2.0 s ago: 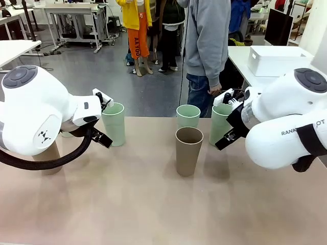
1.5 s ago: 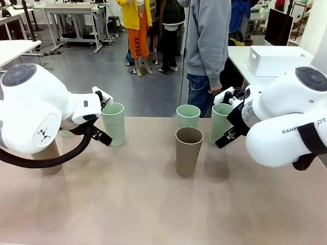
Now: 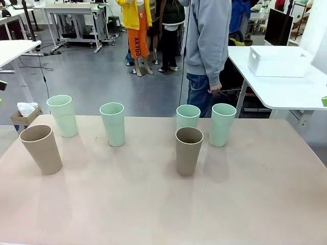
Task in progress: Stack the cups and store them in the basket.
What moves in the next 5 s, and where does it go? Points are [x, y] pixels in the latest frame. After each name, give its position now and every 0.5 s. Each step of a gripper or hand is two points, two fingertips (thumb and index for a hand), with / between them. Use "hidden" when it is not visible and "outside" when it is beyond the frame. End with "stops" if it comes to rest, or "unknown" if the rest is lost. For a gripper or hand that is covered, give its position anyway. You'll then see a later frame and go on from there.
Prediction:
hand on the left: [220, 91]/[216, 93] [220, 91]/[216, 93] [215, 90]/[211, 92] [200, 91]/[196, 92] [178, 99]/[174, 100] [153, 110]/[150, 110] [131, 113]/[127, 112] [132, 113]/[128, 113] [129, 115]/[126, 115] [132, 116]/[128, 116] [133, 115]/[130, 114]
hand on the right: outside outside outside outside [213, 87]/[214, 89] [206, 101]/[208, 102] [195, 106]/[198, 107] [191, 108]/[194, 109] [191, 107]/[195, 109] [195, 112]/[198, 114] [195, 112]/[198, 113]

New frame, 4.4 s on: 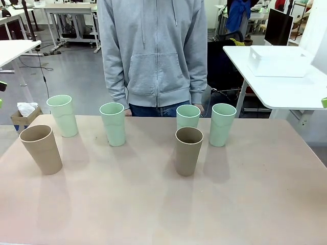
hand on the left: [131, 116]/[128, 116] [133, 115]/[129, 115] [135, 113]/[132, 113] stops
robot's left gripper: outside/[4, 86] outside/[4, 86] [1, 104]/[7, 89] outside/[11, 93] outside outside outside/[0, 117] outside/[13, 137] [1, 156]/[15, 141] [4, 154]/[18, 139] [9, 157]/[23, 141]
robot's right gripper: outside/[322, 103] outside/[322, 103] outside/[322, 101] [297, 82]/[299, 92] [268, 96]/[269, 106] [268, 96]/[270, 107] [256, 107]/[259, 117] [236, 117]/[239, 128] [230, 121]/[236, 131] [230, 121]/[234, 131] [226, 121]/[230, 131]

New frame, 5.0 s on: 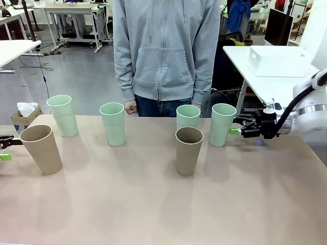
robot's left gripper: [9, 157]/[23, 141] [14, 156]/[27, 140] [21, 158]/[34, 143] [31, 154]/[42, 138] [36, 162]/[48, 146] [40, 164]/[52, 148] [43, 166]/[56, 149] [44, 167]/[57, 150] [45, 166]/[58, 150] [47, 162]/[57, 149] [46, 161]/[56, 147]
robot's right gripper: [226, 121]/[230, 131] [223, 122]/[227, 131] [222, 122]/[227, 131] [221, 122]/[226, 131] [219, 122]/[225, 132] [217, 122]/[222, 131] [212, 122]/[218, 132] [208, 124]/[213, 133] stops

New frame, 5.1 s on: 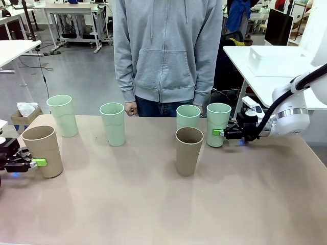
brown cup: [44, 151] [41, 145] [39, 128] [51, 115] [81, 132] [83, 135] [75, 133] stops
green cup: [217, 125] [218, 122] [226, 114] [244, 106] [268, 116] [268, 128] [257, 133] stops
hand on the left: [137, 114]/[133, 114] [137, 114]/[133, 114] [137, 114]/[133, 114] [137, 113]/[133, 113] [137, 113]/[133, 113] [136, 112]/[133, 112] [136, 113]/[132, 113] [136, 114]/[132, 114] [122, 108]/[112, 107] [86, 92]/[59, 88] [77, 100]/[49, 102]
hand on the right: [194, 113]/[197, 115] [194, 113]/[197, 115] [193, 112]/[197, 114] [193, 112]/[197, 114] [193, 112]/[196, 114] [193, 111]/[196, 113] [192, 111]/[196, 114] [192, 112]/[196, 114] [189, 106]/[196, 109] [181, 90]/[198, 95] [180, 100]/[191, 111]
robot's left gripper: [45, 162]/[55, 148] [46, 162]/[56, 149] [36, 136]/[47, 122] [54, 126]/[65, 111] [85, 147]/[96, 130] [86, 148]/[97, 134] [77, 145]/[88, 130] stops
robot's right gripper: [207, 124]/[211, 132] [207, 124]/[212, 132] [213, 110]/[217, 121] [230, 104]/[233, 116] [254, 112]/[258, 126] [252, 124]/[258, 140] [239, 129]/[245, 144] stops

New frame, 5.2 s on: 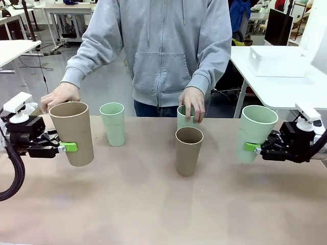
green cup: [63, 116] [57, 67] [59, 56] [70, 96] [73, 118] stops
green cup: [114, 124] [114, 124] [114, 125] [115, 126] [115, 126] [115, 125] [106, 89] [82, 43] [66, 72] [69, 96] [70, 103]
green cup: [188, 126] [241, 86] [270, 76] [262, 107] [258, 123] stops
brown cup: [188, 151] [188, 151] [188, 151] [188, 152] [188, 152] [188, 151] [206, 109] [251, 56] [272, 85] [265, 104] [264, 110]
hand on the left: [77, 106]/[50, 110] [75, 57]/[43, 41] [80, 42]/[42, 18] [90, 80]/[51, 66] [104, 96]/[78, 93] [124, 98]/[110, 100] [120, 79]/[99, 74] [101, 29]/[66, 7] [88, 55]/[46, 35] [106, 62]/[77, 51] [130, 96]/[119, 93]
hand on the right: [180, 106]/[188, 120] [227, 70]/[256, 64] [253, 60]/[293, 47] [247, 88]/[282, 87] [218, 101]/[243, 108] [181, 110]/[188, 122] [198, 81]/[206, 92] [239, 24]/[263, 24] [256, 62]/[291, 61] [251, 57]/[279, 63] [219, 91]/[231, 95]

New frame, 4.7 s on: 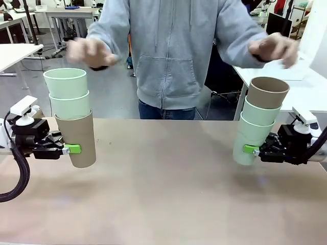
hand on the left: [115, 61]/[93, 53] [141, 119]/[136, 119] [137, 118]/[133, 118] [127, 118]/[123, 118] [128, 118]/[124, 118] [129, 118]/[125, 118] [139, 119]/[136, 120] [152, 119]/[149, 121] [192, 110]/[188, 111] [211, 102]/[208, 104] [250, 73]/[249, 79]
hand on the right: [250, 50]/[275, 58] [198, 119]/[202, 120] [196, 117]/[199, 117] [191, 109]/[193, 110] [191, 113]/[194, 114] [191, 117]/[195, 118] [193, 110]/[195, 111] [194, 99]/[196, 101] outside outside outside

